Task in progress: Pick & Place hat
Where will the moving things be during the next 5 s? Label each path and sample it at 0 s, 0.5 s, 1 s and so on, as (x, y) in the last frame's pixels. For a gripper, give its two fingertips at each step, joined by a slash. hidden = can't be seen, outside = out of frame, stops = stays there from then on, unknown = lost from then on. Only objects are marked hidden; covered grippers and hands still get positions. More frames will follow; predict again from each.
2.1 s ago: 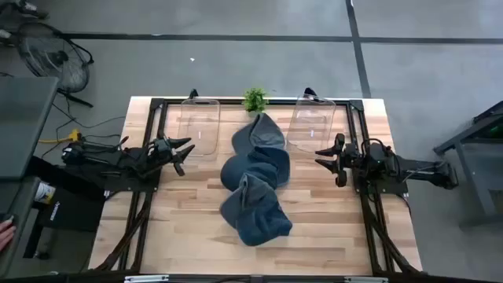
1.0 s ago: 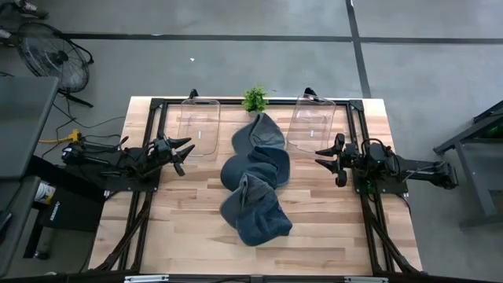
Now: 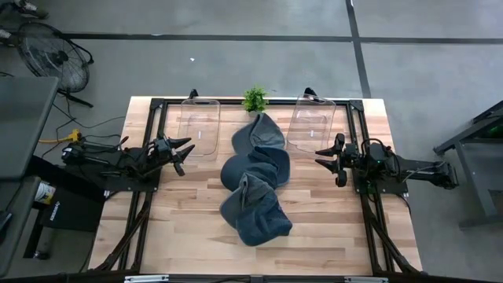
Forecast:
robot's right gripper: (316, 160)/(316, 153) (316, 160)/(316, 153) (316, 160)/(316, 153) (316, 160)/(316, 153) (316, 160)/(316, 153) (316, 160)/(316, 153) (316, 161)/(315, 156) (313, 162)/(313, 155) (296, 179)/(295, 172) (287, 196)/(282, 187) (277, 205)/(268, 192)

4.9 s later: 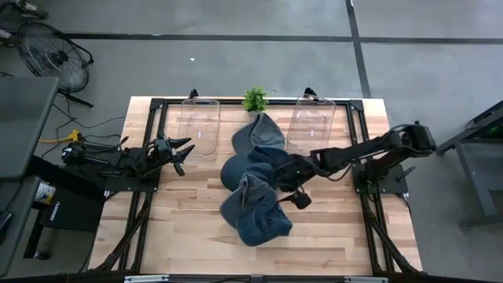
dark blue baseball cap: (263, 218) (263, 218) (263, 218) (264, 216) (268, 204) (279, 171) (295, 135) (307, 115) (314, 114) (315, 119) (316, 123)
robot's right gripper: (278, 203)/(269, 189) (276, 208)/(266, 196) (274, 207)/(266, 195) (271, 200)/(268, 196) (272, 190)/(272, 189) (287, 163)/(287, 162) (307, 126)/(307, 126) (317, 103)/(317, 103) (316, 102)/(316, 102) (320, 106)/(320, 106) (324, 111)/(324, 111)

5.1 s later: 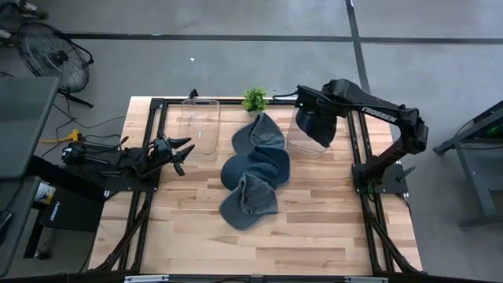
robot's right gripper: (325, 111)/(325, 110) (330, 112)/(330, 112) (335, 114)/(335, 114) (334, 115)/(338, 109) (321, 119)/(327, 110) (295, 130)/(297, 121) (281, 144)/(281, 136) (282, 172)/(279, 164) (273, 185)/(272, 177) (266, 188)/(267, 176) (262, 191)/(264, 179)

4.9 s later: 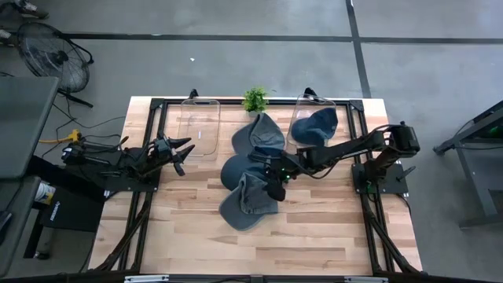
grey baseball cap: (248, 203) (248, 204) (247, 204) (247, 204) (247, 187) (249, 171) (251, 163) (251, 162) stops
robot's left gripper: (192, 139)/(195, 145) (192, 139)/(195, 145) (192, 139)/(195, 145) (192, 139)/(195, 145) (192, 139)/(195, 145) (192, 139)/(195, 145) (192, 139)/(195, 145) (192, 139)/(195, 145) (191, 138)/(195, 144) (184, 131)/(186, 137) (195, 127)/(200, 141)
robot's right gripper: (262, 190)/(264, 178) (260, 196)/(262, 184) (260, 196)/(261, 186) (259, 191)/(259, 189) (252, 181)/(252, 180) (252, 161)/(252, 159) (261, 153)/(261, 152) (262, 153)/(262, 152) (262, 154)/(262, 152) (261, 153)/(261, 152) (258, 150)/(258, 149)

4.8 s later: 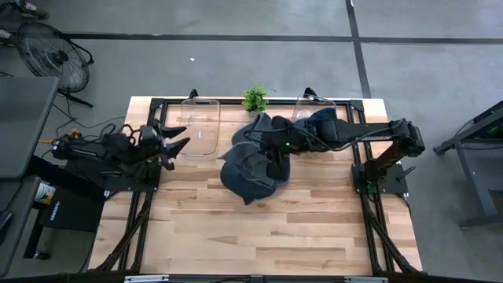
grey baseball cap: (251, 160) (251, 158) (259, 144) (259, 141) (261, 141) (262, 141) (263, 143) (257, 138) (232, 116) (213, 104) (212, 106)
robot's left gripper: (188, 128)/(191, 138) (207, 129)/(213, 146) (220, 126)/(225, 145) (230, 123)/(236, 143) (239, 128)/(246, 146) (243, 140)/(246, 148) (244, 144)/(244, 144) (240, 134)/(240, 134) (215, 107)/(215, 107) (198, 100)/(198, 100) (186, 97)/(186, 97)
robot's right gripper: (259, 152)/(259, 150) (258, 148)/(258, 146) (265, 134)/(265, 133) (268, 129)/(268, 127) (271, 132)/(271, 131) (271, 133)/(271, 132) (271, 133)/(271, 130) (295, 119)/(298, 103) (313, 126)/(316, 112) (308, 136)/(310, 123) (302, 131)/(305, 118)

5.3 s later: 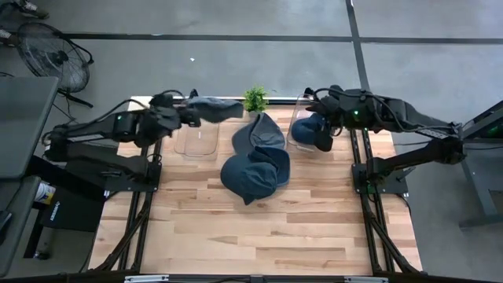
grey baseball cap: (214, 108) (206, 112) (206, 112) (202, 111) (199, 110) (199, 112) (198, 117) (198, 121) stops
robot's left gripper: (193, 104)/(193, 104) (190, 107)/(190, 107) (192, 107)/(192, 107) (188, 114)/(188, 113) (186, 117)/(187, 117) (190, 122)/(191, 122) (185, 127)/(186, 127) (187, 130)/(188, 130) (185, 131)/(192, 129) (172, 124)/(182, 122) (175, 113)/(184, 114)
robot's right gripper: (301, 124)/(305, 111) (299, 124)/(303, 112) (291, 127)/(295, 115) (289, 120)/(294, 109) (287, 121)/(292, 110) (287, 123)/(292, 112) (288, 124)/(293, 113) stops

